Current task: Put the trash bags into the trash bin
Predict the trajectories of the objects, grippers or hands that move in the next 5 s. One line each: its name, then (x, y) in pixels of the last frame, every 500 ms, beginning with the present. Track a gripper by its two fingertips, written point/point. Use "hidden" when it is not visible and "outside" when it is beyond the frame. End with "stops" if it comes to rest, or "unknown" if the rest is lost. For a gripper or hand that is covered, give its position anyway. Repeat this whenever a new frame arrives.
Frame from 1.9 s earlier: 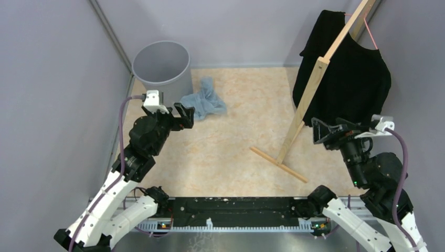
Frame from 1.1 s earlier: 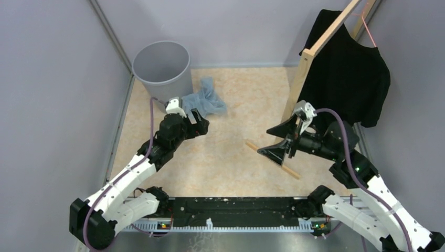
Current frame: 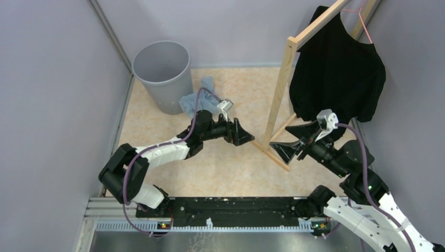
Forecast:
blue plastic trash bag: (204, 102) (204, 102) (204, 102) (204, 102) (204, 102) (204, 102) (203, 102) (203, 104) (201, 127) (200, 130) (202, 131)
wooden clothes rack: (299, 77) (306, 82) (318, 90) stops
robot's left gripper: (244, 131)/(254, 137) (272, 130)/(279, 144) (305, 147)/(311, 162) (275, 149)/(283, 165) (211, 142)/(227, 144) (173, 144)/(189, 137) (170, 134)/(190, 131) (172, 135)/(192, 133) (175, 137)/(194, 131) (181, 133)/(193, 129) (187, 126)/(187, 126)
robot's right gripper: (270, 141)/(285, 127) (275, 142)/(289, 127) (284, 152)/(295, 130) (270, 163)/(272, 135) (219, 170)/(226, 145) (207, 132)/(227, 119) (198, 114)/(216, 105) (212, 115)/(212, 115) (204, 133)/(204, 133) (200, 138)/(201, 137) (205, 134)/(214, 124)

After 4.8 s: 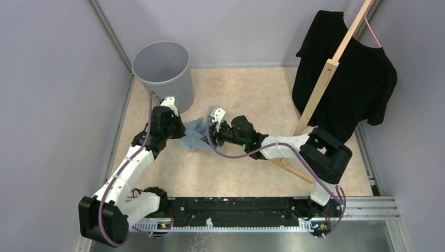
blue plastic trash bag: (199, 132) (207, 129) (211, 134) (213, 135) (215, 136) (220, 137) (229, 137) (230, 137) (220, 132) stops
wooden clothes rack: (318, 90) (318, 90) (318, 90) (318, 90) (319, 90) (320, 91) (322, 92) (325, 93) stops
robot's left gripper: (184, 128)/(185, 128) (191, 127)/(191, 127) (193, 129)/(193, 129) (197, 128)/(197, 128) (192, 127)/(194, 127) (185, 127)/(201, 126) (211, 152)/(230, 156) (210, 143)/(218, 144) (198, 128)/(198, 128) (195, 136)/(195, 136) (197, 138)/(197, 138)
robot's right gripper: (201, 138)/(207, 129) (214, 123)/(228, 115) (216, 120)/(228, 113) (221, 118)/(237, 115) (232, 122)/(233, 122) (234, 116)/(234, 116) (235, 115)/(235, 115) (236, 115)/(237, 115) (223, 120)/(236, 115) (229, 113)/(247, 108) (228, 106)/(246, 104)

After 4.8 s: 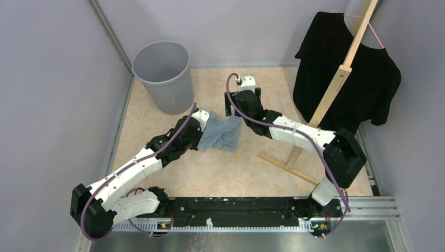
blue plastic trash bag: (220, 132) (220, 133) (215, 127) (207, 123) (201, 128) (204, 129) (204, 129) (207, 129) (213, 124) (212, 118) (209, 109)
robot's left gripper: (196, 137)/(196, 137) (197, 138)/(197, 138) (195, 137)/(195, 137) (185, 133)/(185, 133) (185, 133)/(185, 133) (185, 133)/(185, 133) (185, 133)/(185, 133) (184, 132)/(184, 132) (190, 133)/(190, 133) (182, 60)/(182, 60) (195, 148)/(195, 148)
robot's right gripper: (228, 104)/(248, 101) (229, 113)/(244, 112) (228, 106)/(228, 106) (214, 157)/(219, 153) (210, 129)/(228, 120) (221, 106)/(239, 106) (226, 119)/(238, 120) (228, 119)/(231, 119) (238, 111)/(238, 111) (237, 47)/(238, 47) (243, 139)/(243, 139)

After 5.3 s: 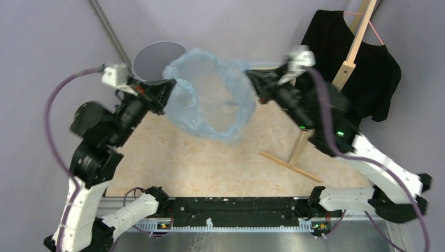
blue plastic trash bag: (210, 95) (211, 124) (190, 102) (188, 111) (195, 131) (201, 142) (204, 143) (205, 141) (210, 137) (227, 121) (240, 120)
robot's left gripper: (175, 80)/(175, 80) (188, 130)/(188, 130) (169, 105)/(169, 105) (160, 97)/(160, 97) (195, 106)/(195, 106) (192, 114)/(192, 114) (193, 111)/(193, 111) (198, 111)/(198, 111) (180, 101)/(201, 102) (171, 73)/(195, 73) (176, 72)/(189, 75)
robot's right gripper: (247, 70)/(247, 70) (236, 130)/(236, 130) (234, 89)/(234, 89) (209, 80)/(209, 80) (198, 123)/(198, 123) (207, 113)/(207, 113) (199, 121)/(203, 115) (195, 123)/(204, 114) (225, 111)/(225, 111) (243, 102)/(244, 102) (251, 102)/(251, 102)

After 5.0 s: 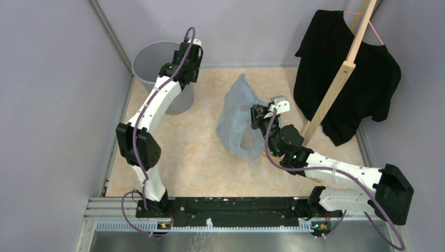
blue plastic trash bag: (241, 120) (242, 120) (245, 117) (256, 99) (264, 75) (245, 80) (220, 97) (226, 110) (231, 115) (229, 121) (222, 123)
gray trash bin: (163, 75) (160, 97) (187, 115) (203, 123) (219, 129) (219, 136) stops
wooden clothes rack: (330, 92) (330, 92) (330, 92) (330, 92) (330, 92) (330, 92) (336, 94) (345, 97) (339, 98) stops
pink clothes hanger: (365, 26) (365, 26) (365, 26) (365, 26) (365, 26) (365, 26) (369, 27) (374, 29) (368, 30) (364, 29) (364, 29)
robot's left gripper: (177, 73)/(189, 75) (186, 84)/(187, 84) (199, 112)/(200, 112) (212, 122)/(212, 122) (222, 127)/(232, 138) (209, 126)/(221, 139) (163, 118)/(180, 135) (171, 109)/(187, 125) (204, 115)/(217, 120) (212, 131)/(227, 137) (202, 122)/(214, 141)
robot's right gripper: (251, 101)/(251, 101) (250, 101)/(250, 101) (244, 102)/(245, 102) (248, 53)/(248, 53) (248, 44)/(248, 44) (254, 32)/(254, 31) (233, 55)/(233, 55) (281, 71)/(281, 71) (260, 77)/(260, 77) (231, 87)/(232, 87) (225, 87)/(225, 87)

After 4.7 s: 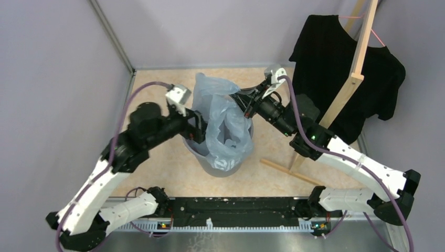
blue plastic trash bag: (222, 123) (222, 123) (224, 125) (221, 127) (221, 130) (219, 119) (218, 112) stops
gray trash bin: (219, 136) (219, 136) (219, 136) (219, 136) (219, 136) (217, 125) (216, 119) stops
robot's left gripper: (197, 114)/(215, 125) (223, 139)/(230, 154) (214, 127)/(221, 129) (199, 123)/(218, 131) (174, 125)/(195, 129) (176, 113)/(182, 114) (181, 98)/(195, 99) (191, 102)/(207, 105) (214, 97)/(219, 94) (213, 93)/(213, 93) (203, 98)/(203, 98)
robot's right gripper: (230, 90)/(230, 90) (223, 84)/(223, 84) (215, 93)/(216, 93) (216, 99)/(216, 99) (220, 109)/(220, 109) (222, 99)/(223, 99) (223, 93)/(223, 93) (223, 94)/(223, 94) (218, 98)/(218, 98) (218, 105)/(228, 99) (225, 110)/(241, 101)

